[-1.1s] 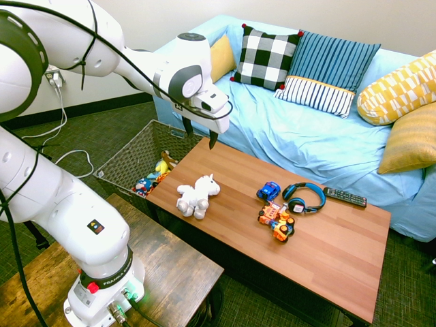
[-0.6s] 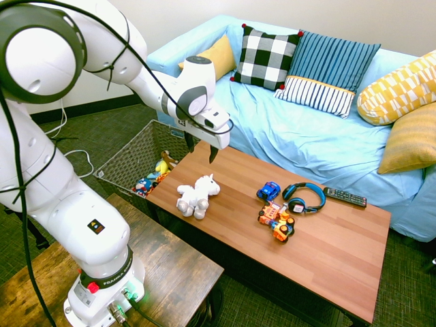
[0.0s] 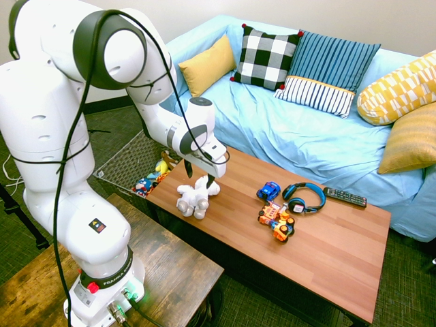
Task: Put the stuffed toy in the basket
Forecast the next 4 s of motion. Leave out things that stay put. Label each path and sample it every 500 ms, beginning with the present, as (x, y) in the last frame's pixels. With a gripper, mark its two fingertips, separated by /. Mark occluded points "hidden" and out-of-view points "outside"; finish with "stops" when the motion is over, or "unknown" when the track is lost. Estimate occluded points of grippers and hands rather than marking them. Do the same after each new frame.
white stuffed unicorn: (198, 196) (198, 196) (197, 196) (196, 191) (182, 166) (164, 145) (152, 145) (154, 157) (155, 166)
gripper: (208, 188)/(192, 178) (212, 198)/(197, 188) (209, 199)/(196, 190) (207, 195)/(200, 190) (198, 160)/(196, 159) (173, 142)/(171, 141) (153, 140)/(151, 140) (150, 146)/(148, 145) (157, 145)/(147, 142)

